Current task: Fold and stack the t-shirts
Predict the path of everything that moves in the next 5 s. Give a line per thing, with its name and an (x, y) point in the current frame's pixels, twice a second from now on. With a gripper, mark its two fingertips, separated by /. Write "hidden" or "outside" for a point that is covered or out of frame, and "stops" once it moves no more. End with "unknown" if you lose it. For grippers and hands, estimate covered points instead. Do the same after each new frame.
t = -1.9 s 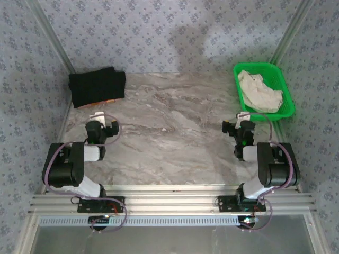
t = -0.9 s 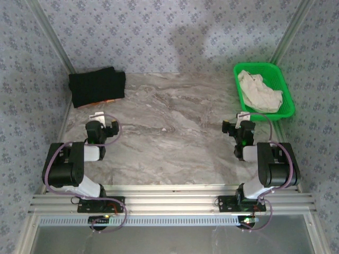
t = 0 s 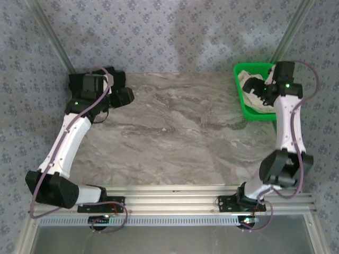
white t-shirt: (259, 94) (259, 94) (259, 94) (259, 93) (244, 92) (220, 90) (195, 88) (183, 96) (178, 111) (173, 126) (172, 129)
robot's left gripper: (113, 101)/(131, 95) (123, 100)/(141, 96) (120, 102)/(139, 97) (118, 102)/(137, 98) (108, 104)/(127, 98) (99, 91)/(119, 84) (90, 62)/(110, 55) (90, 87)/(109, 79) (135, 119)/(153, 122) (156, 120)/(170, 125) (164, 121)/(175, 129)
robot's right gripper: (247, 88)/(265, 98) (254, 98)/(265, 106) (251, 103)/(258, 110) (250, 108)/(253, 110) (257, 89)/(257, 90) (251, 27)/(252, 27) outside (182, 69)/(183, 70) (196, 95)/(201, 100) (208, 124)/(221, 131) (201, 138)/(216, 147)

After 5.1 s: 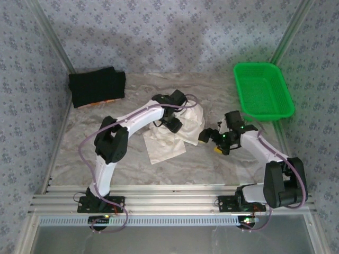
white t-shirt: (172, 129) (172, 129) (172, 129) (172, 129) (172, 129) (172, 129) (172, 129) (172, 129) (172, 128) (169, 125) (161, 115)
robot's left gripper: (165, 121)/(174, 128) (167, 124)/(170, 127) (163, 112)/(164, 112) (161, 109)/(169, 113) (163, 126)/(172, 132) (162, 124)/(169, 129) (165, 123)/(167, 124) (165, 124)/(165, 124) (159, 106)/(159, 106) (148, 97)/(148, 97) (118, 76)/(118, 76)
robot's right gripper: (200, 140)/(214, 149) (193, 144)/(206, 152) (191, 142)/(203, 150) (191, 142)/(201, 149) (191, 142)/(201, 149) (191, 142)/(201, 149) (191, 142)/(201, 149) (191, 142)/(201, 149) (191, 142)/(201, 148) (190, 135)/(193, 137) (199, 101)/(199, 102)

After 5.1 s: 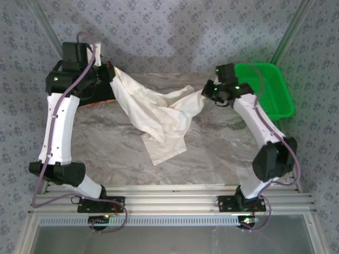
white t-shirt: (159, 113) (157, 105) (162, 107) (169, 115) (173, 123) (178, 131) (179, 133) (179, 133) (178, 127) (176, 113) (174, 99)
robot's left gripper: (113, 71)/(113, 71) (98, 57)/(98, 57) (91, 57)/(91, 57) (119, 137)/(119, 137) (119, 142)/(119, 142) (119, 142)/(119, 142) (118, 138)/(118, 138) (118, 139)/(118, 139) (118, 139)/(118, 139) (110, 120)/(110, 120) (92, 68)/(92, 68)
robot's right gripper: (205, 92)/(206, 92) (233, 82)/(233, 82) (242, 62)/(243, 62) (225, 147)/(228, 150) (211, 113)/(221, 119) (199, 113)/(205, 115) (195, 117)/(202, 118) (195, 119)/(200, 119) (197, 117)/(198, 117) (203, 99)/(203, 99) (240, 57)/(240, 57)

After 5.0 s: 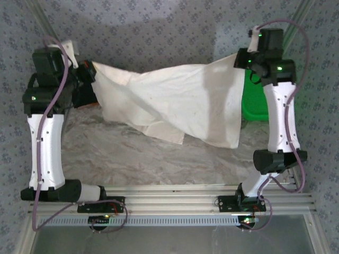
white t-shirt: (174, 99) (172, 78) (171, 80) (155, 99) (157, 121) (176, 144) (171, 138) (167, 128) (134, 99) (147, 109) (160, 118)
robot's left gripper: (92, 67)/(92, 67) (71, 25)/(71, 25) (54, 24)/(54, 24) (16, 18)/(16, 18) (41, 29)/(41, 29) (97, 83)/(97, 83) (109, 86)/(109, 86) (92, 72)/(92, 72) (32, 53)/(32, 53) (60, 50)/(60, 50) (109, 90)/(109, 90)
robot's right gripper: (240, 56)/(241, 56) (281, 24)/(281, 24) (291, 27)/(291, 27) (288, 41)/(289, 41) (273, 61)/(273, 61) (247, 101)/(247, 101) (241, 101)/(242, 101) (243, 86)/(244, 86) (245, 77)/(245, 77) (243, 85)/(243, 85) (230, 106)/(231, 107)

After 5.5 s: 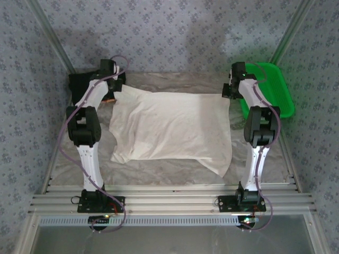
white t-shirt: (173, 127) (174, 129) (175, 134) stops
robot's left gripper: (115, 86)/(115, 86) (115, 91)/(115, 91) (114, 111)/(114, 111) (116, 121)/(116, 121) (120, 129)/(120, 129) (122, 132)/(122, 132) (122, 133)/(122, 133) (122, 137)/(122, 137) (112, 129)/(121, 125) (132, 124)/(142, 126) (137, 127)/(142, 130)
robot's right gripper: (229, 96)/(229, 96) (231, 101)/(231, 101) (232, 110)/(232, 110) (233, 117)/(233, 117) (232, 119)/(233, 120) (232, 120)/(233, 120) (232, 120)/(232, 120) (230, 121)/(233, 121) (221, 108)/(237, 111) (210, 114)/(226, 116) (206, 119)/(222, 122)

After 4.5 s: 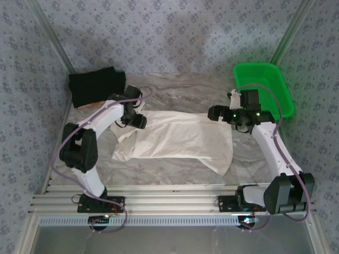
robot's left gripper: (132, 123)/(142, 126) (137, 127)/(142, 130) (139, 124)/(141, 125) (142, 121)/(142, 121) (144, 124)/(144, 124) (139, 125)/(142, 124) (129, 122)/(134, 121) (121, 119)/(127, 117) (121, 137)/(127, 135) (120, 140)/(126, 138) (121, 142)/(127, 140)
robot's right gripper: (210, 113)/(226, 116) (206, 119)/(222, 122) (206, 120)/(221, 123) (202, 122)/(218, 125) (189, 126)/(204, 129) (171, 131)/(183, 136) (153, 127)/(160, 131) (147, 129)/(152, 131) (146, 126)/(150, 128) (145, 122)/(151, 125) (145, 121)/(149, 123)

